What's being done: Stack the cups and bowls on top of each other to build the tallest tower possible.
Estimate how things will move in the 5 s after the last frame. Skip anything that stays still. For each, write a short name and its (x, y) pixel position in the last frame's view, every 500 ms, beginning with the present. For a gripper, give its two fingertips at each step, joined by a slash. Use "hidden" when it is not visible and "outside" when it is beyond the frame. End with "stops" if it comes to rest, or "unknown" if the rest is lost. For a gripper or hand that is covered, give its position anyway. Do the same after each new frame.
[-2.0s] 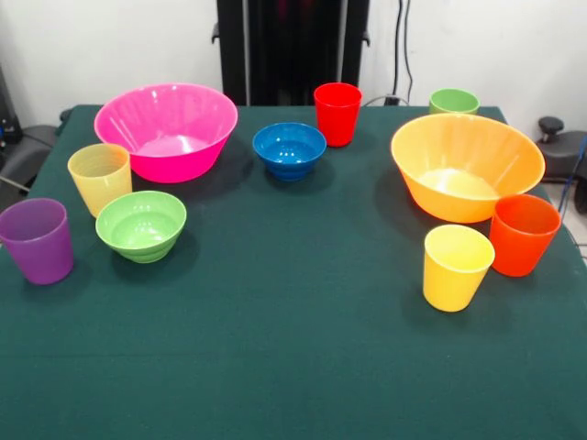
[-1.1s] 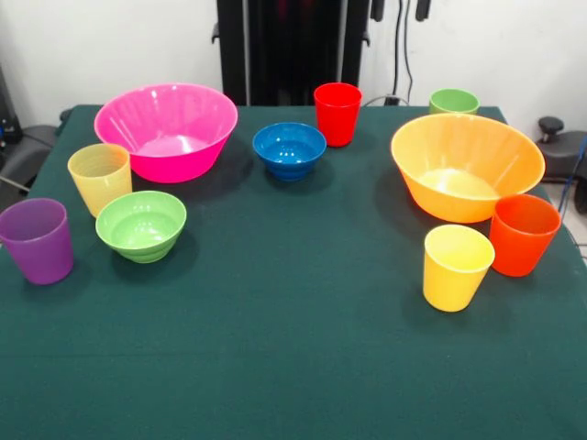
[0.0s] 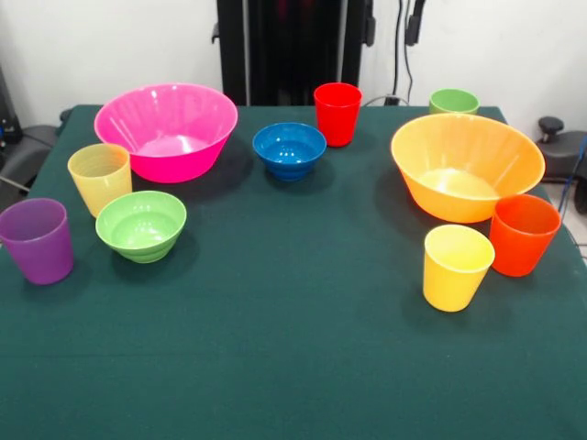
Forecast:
gripper: (409, 47)/(377, 47) (407, 70)/(376, 70) (409, 96)/(378, 96) (411, 115)/(381, 117) (416, 124)/(388, 126) (425, 125)/(398, 128) stops

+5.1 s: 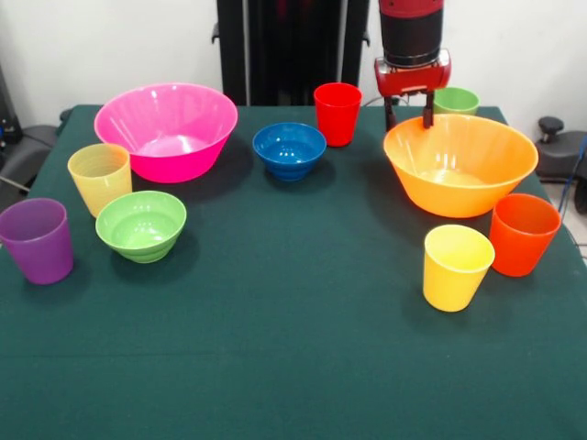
large orange bowl: (460, 163) (463, 167) (463, 167) (463, 167) (463, 167) (453, 154) (440, 147) (447, 149) (454, 151) stops
gripper: (427, 126)/(400, 130) (428, 127)/(400, 130) (429, 131)/(401, 131) (424, 135)/(396, 134) (403, 149)/(376, 145) (397, 166)/(370, 162) (394, 171)/(368, 167) (396, 171)/(369, 167) (402, 171)/(374, 167) (411, 172)/(384, 169) (419, 171)/(391, 170)

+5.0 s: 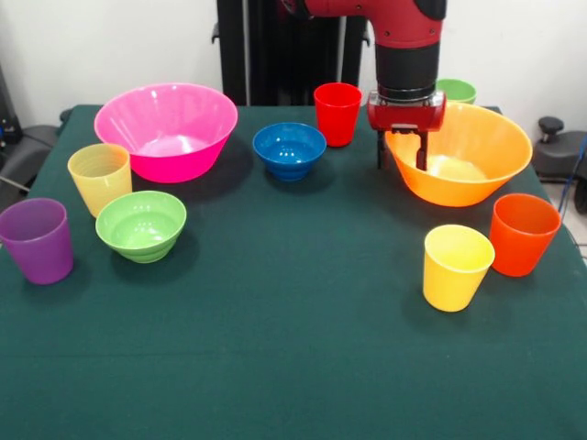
large orange bowl: (458, 153) (464, 153) (466, 154) (467, 154) (467, 154) (468, 156) (466, 157) (466, 160) (469, 164) (469, 166) (461, 171)
gripper: (419, 171)/(391, 169) (429, 174)/(400, 173) (430, 179)/(401, 178) (431, 184)/(402, 183) (425, 187)/(396, 186) (423, 186)/(395, 185) (419, 186)/(391, 185) (412, 185)/(393, 184) (414, 183)/(396, 183) (412, 183)/(396, 182) (402, 175)/(398, 175)

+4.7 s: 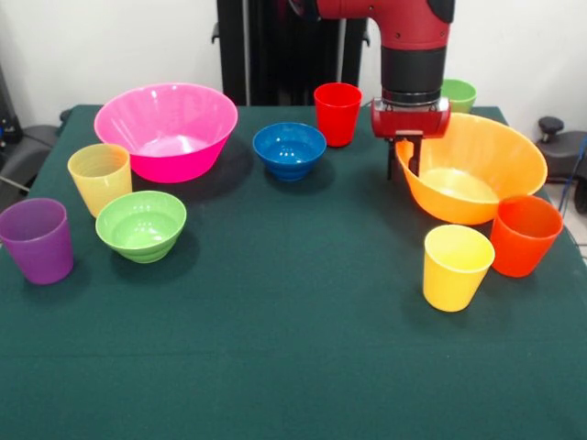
large orange bowl: (469, 168) (456, 173) (425, 164) (398, 155) (384, 152) (357, 157) (336, 173) (338, 188) (342, 197) (339, 206) (325, 212)
orange cup: (524, 236) (526, 243) (513, 240) (503, 238) stops
gripper: (410, 180)/(402, 180) (392, 170)/(391, 170) (366, 154)/(366, 154) (350, 139)/(350, 139) (333, 132)/(333, 132) (306, 136)/(306, 136) (276, 159)/(276, 159) (284, 172)/(284, 172) (288, 180)/(288, 180) (289, 187)/(289, 187) (267, 192)/(267, 192)

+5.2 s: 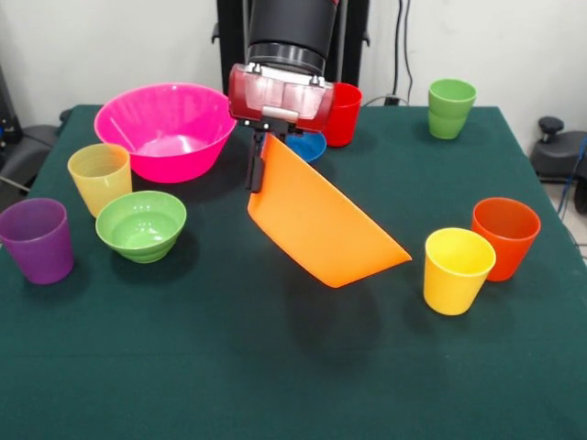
large orange bowl: (318, 214) (316, 213) (307, 219) (283, 222) (256, 216) (235, 212) (234, 209) (252, 208) (245, 214) (241, 219) (239, 220)
gripper: (264, 192)/(264, 192) (259, 186)/(259, 186) (251, 192)/(251, 192) (229, 196)/(229, 196) (202, 181)/(202, 181) (180, 169)/(180, 169) (181, 161)/(181, 161) (197, 155)/(197, 155) (192, 158)/(192, 158) stops

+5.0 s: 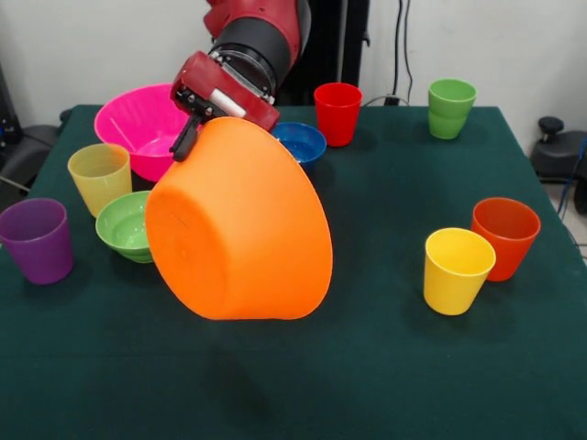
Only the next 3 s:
large orange bowl: (239, 220) (265, 215) (289, 205) (296, 173) (296, 130) (313, 93) (359, 74)
gripper: (205, 159)/(205, 159) (247, 162)/(247, 162) (263, 147)/(263, 147) (266, 95)/(266, 95) (277, 45)/(277, 45) (303, 14)/(303, 14) (354, 4)/(354, 4)

